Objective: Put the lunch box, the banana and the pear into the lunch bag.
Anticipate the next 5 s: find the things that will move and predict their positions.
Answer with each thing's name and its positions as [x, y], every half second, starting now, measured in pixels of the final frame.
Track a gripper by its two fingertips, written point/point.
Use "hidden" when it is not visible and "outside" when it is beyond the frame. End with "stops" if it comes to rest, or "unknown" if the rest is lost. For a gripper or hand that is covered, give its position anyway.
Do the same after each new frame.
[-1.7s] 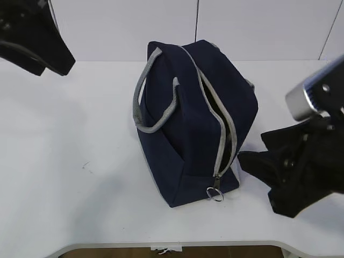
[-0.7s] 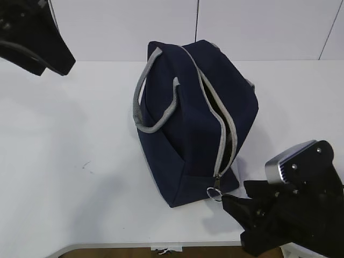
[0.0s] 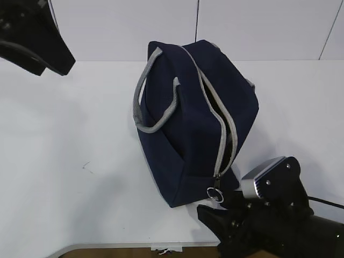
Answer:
navy and white lunch bag: [192, 119] [192, 119] [192, 119] [193, 119] [192, 116] [185, 108] [176, 99] [168, 90] [163, 85] [159, 82] [159, 83]
robot's left gripper: [46, 69]/[69, 69] [47, 69]/[68, 69] [47, 69]/[68, 69] [47, 69]/[68, 69] [47, 69]/[68, 69] [47, 69]/[68, 69] [50, 69]/[71, 68] [56, 76]/[75, 76] [85, 73]/[108, 71] [109, 76]/[131, 74] [132, 81]/[135, 80]
robot's right gripper: [199, 214]/[217, 200] [203, 209]/[213, 201] [210, 204]/[211, 203] [216, 195]/[217, 195] [230, 170]/[230, 170] [221, 98]/[221, 98] [195, 51]/[195, 51] [168, 25]/[168, 25] [149, 16]/[149, 16] [147, 15]/[147, 15] [145, 15]/[145, 15]

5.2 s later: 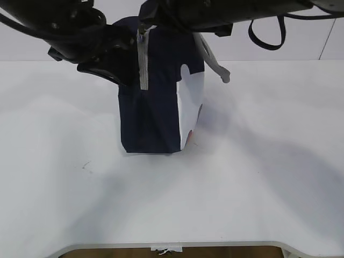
navy and white lunch bag: [159, 83] [156, 92] [154, 98] [151, 102] [145, 105] [141, 103] [136, 104] [134, 106] [134, 107] [133, 108] [131, 122]
robot's left gripper: [132, 81]/[132, 81] [118, 97]/[118, 97] [113, 105]/[113, 105] [107, 110]/[107, 110] [100, 108]/[100, 108] [95, 106]/[95, 106] [89, 100]/[89, 100] [84, 101]/[84, 101] [82, 97]/[82, 97] [79, 89]/[79, 89] [74, 91]/[75, 92]
robot's right gripper: [145, 15]/[145, 15] [148, 21]/[148, 21] [152, 24]/[152, 24] [158, 22]/[159, 22] [161, 22]/[162, 22] [174, 1]/[174, 1] [192, 12]/[192, 12] [195, 18]/[195, 18] [214, 33]/[214, 33] [212, 40]/[212, 40] [209, 50]/[209, 50]

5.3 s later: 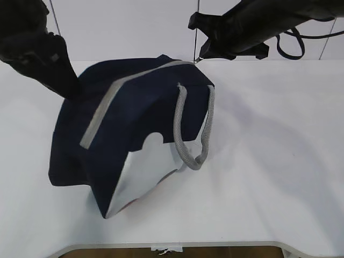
navy and white lunch bag: [130, 130] [142, 137] [142, 133] [142, 129] [136, 120] [127, 108] [119, 96] [116, 95] [122, 105] [130, 116] [132, 120]
robot's left gripper: [65, 87]/[78, 95] [76, 64]/[94, 71] [132, 70]/[149, 71] [145, 81]/[152, 82] [146, 68]/[146, 68] [132, 35]/[133, 36] [120, 13]/[120, 13] [119, 14]/[120, 14] [130, 40]/[130, 40] [139, 55]/[139, 55] [140, 57]/[140, 57]
robot's right gripper: [207, 54]/[207, 54] [203, 54]/[203, 54] [200, 54]/[200, 54] [196, 35]/[196, 35] [195, 30]/[195, 30] [194, 25]/[194, 25] [192, 50]/[192, 50] [191, 56]/[192, 56] [192, 58]/[192, 58] [194, 59]/[194, 59] [186, 57]/[204, 60]

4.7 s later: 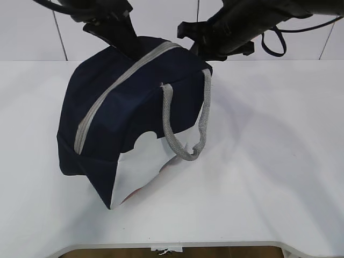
navy and white lunch bag: [130, 116] [133, 123] [137, 134] [136, 139] [135, 141] stops
robot's left gripper: [139, 55]/[139, 55] [141, 62]/[142, 62] [148, 78]/[148, 78] [143, 87]/[144, 88] [124, 71]/[137, 74] [93, 54]/[108, 58] [8, 72]/[23, 81] outside outside stops
robot's right gripper: [192, 59]/[197, 60] [188, 60]/[207, 62] [212, 57]/[233, 54] [233, 53]/[254, 47] [245, 18]/[269, 13] [283, 1]/outside outside outside stops

